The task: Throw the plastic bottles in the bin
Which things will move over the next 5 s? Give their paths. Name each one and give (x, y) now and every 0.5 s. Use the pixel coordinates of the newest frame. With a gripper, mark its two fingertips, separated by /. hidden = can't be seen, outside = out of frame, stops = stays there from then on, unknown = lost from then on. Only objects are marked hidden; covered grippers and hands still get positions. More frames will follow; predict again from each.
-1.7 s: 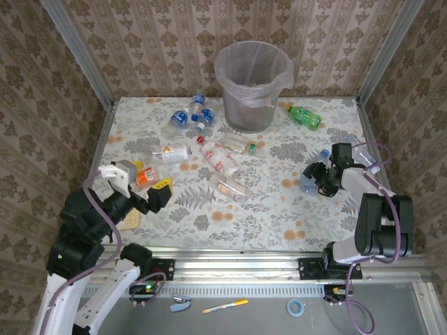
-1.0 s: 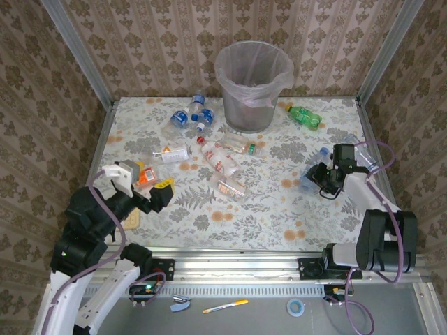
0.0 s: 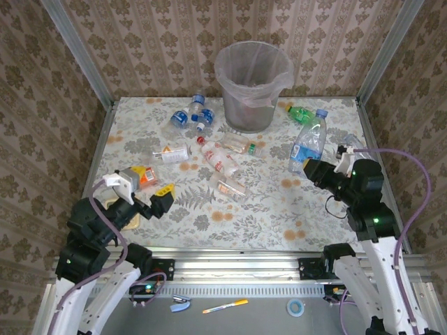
large blue-capped water bottle: (309, 143) (308, 127) (307, 112) hidden hidden hidden hidden hidden hidden hidden hidden
robot's left gripper: (146, 168)/(172, 183) (140, 171)/(166, 185) (143, 168)/(169, 182) (134, 167)/(162, 177) (132, 169)/(160, 179) (148, 166)/(174, 173) (166, 171)/(190, 177) (198, 183)/(221, 189) (221, 188)/(243, 192) stops
robot's right gripper: (306, 161)/(312, 163) (307, 145)/(313, 145) (303, 133)/(308, 132) (285, 92)/(291, 93) (262, 72)/(278, 81) (279, 89)/(299, 94) (280, 124)/(300, 126) (279, 144)/(299, 145) (279, 156)/(300, 156) (280, 163)/(300, 162) (280, 166)/(301, 164)

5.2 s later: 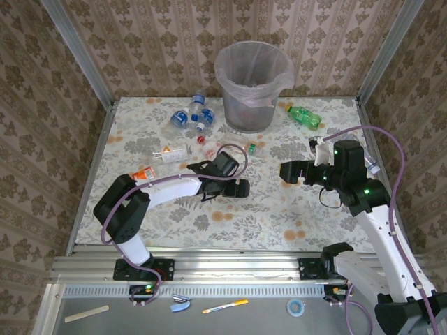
clear bottle with white and orange label: (230, 187) (229, 187) (228, 187) (223, 189) (219, 191) (217, 170) (214, 149) (207, 126) (205, 95) (228, 73) (249, 76)
robot's left gripper: (222, 190)/(245, 191) (219, 190)/(241, 186) (221, 191)/(243, 182) (219, 195)/(240, 187) (214, 199)/(226, 195) (204, 190)/(216, 187) (197, 164)/(209, 166) (211, 128)/(223, 136) (205, 108)/(218, 117) (223, 32)/(247, 39) (203, 58)/(228, 58)
robot's right gripper: (280, 167)/(300, 165) (280, 167)/(300, 166) (280, 169)/(300, 167) (280, 171)/(300, 169) (280, 171)/(300, 169) (280, 171)/(300, 170) (288, 178)/(308, 172) (291, 180)/(311, 172) (294, 181)/(315, 172) (296, 182)/(318, 171) (295, 185)/(316, 175)

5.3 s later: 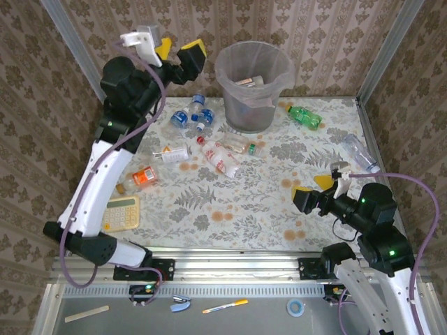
red-capped bottle with white label: (219, 157) (219, 157) (219, 157) (219, 157) (219, 157) (219, 157) (220, 156) (217, 156) (214, 155) (211, 154) (214, 141)
robot's left gripper: (171, 41)/(199, 43) (175, 115)/(200, 113) (193, 170)/(211, 160) (209, 173)/(221, 161) (217, 174)/(227, 163) (218, 169)/(231, 158) (217, 167)/(231, 158) (217, 166)/(228, 161) (214, 169)/(220, 167) (211, 168)/(217, 167) (205, 151)/(212, 152)
robot's right gripper: (293, 187)/(314, 178) (293, 189)/(313, 181) (292, 190)/(312, 184) stops

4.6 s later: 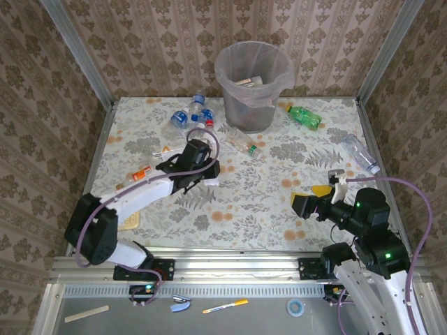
red-capped bottle with white label: (210, 154) (215, 137) (221, 120) (223, 98) (197, 74) (215, 43) (249, 80) stops
robot's left gripper: (210, 167)/(216, 166) (205, 148)/(212, 149) (217, 134)/(223, 137) (224, 112)/(230, 116) (202, 85)/(211, 89) (216, 39)/(231, 42) (220, 47)/(244, 47) (172, 51)/(200, 55) (150, 113)/(179, 120) (126, 154)/(156, 163) (123, 178)/(153, 186)
robot's right gripper: (292, 193)/(311, 188) (292, 192)/(312, 187) (298, 180)/(320, 171) (301, 184)/(325, 169) (301, 184)/(325, 168) (301, 184)/(325, 168) (299, 189)/(322, 172) (299, 189)/(322, 172) (292, 174)/(315, 164) (279, 160)/(300, 157) (263, 158)/(284, 153)

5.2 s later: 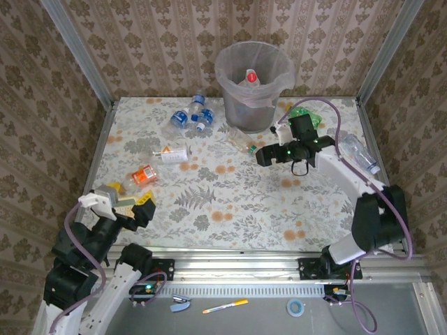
clear bottle with green neck band: (244, 142) (244, 142) (244, 142) (244, 143) (244, 144) (245, 146) (244, 150) (240, 153) (241, 145) (257, 115) (286, 67)
robot's right gripper: (259, 157)/(278, 152) (252, 153)/(268, 147) (248, 148)/(263, 143) (245, 157)/(259, 151) (247, 158)/(257, 154) (249, 161)/(255, 158) (250, 169)/(257, 166) (244, 176)/(251, 172) (245, 167)/(252, 162) (252, 138)/(261, 132) (281, 89)/(292, 85)

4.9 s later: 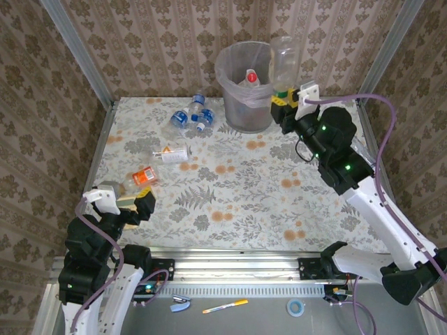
clear bottle with green neck band: (284, 72) (298, 49) (266, 33) (261, 54) (256, 75) stops
clear bluish bottle with white cap: (361, 154) (361, 154) (361, 154) (361, 154) (361, 154) (361, 154) (361, 154) (361, 154) (359, 154) (350, 155) (342, 154)
robot's right gripper: (275, 97)/(286, 92) (285, 74)/(296, 71) (260, 57)/(271, 55) (264, 70)/(285, 68) (295, 89)/(322, 91) (344, 123)/(371, 133) (347, 139)/(374, 142) (351, 148)/(377, 150) (350, 150)/(374, 153) (340, 153)/(359, 156) (335, 152)/(347, 155)

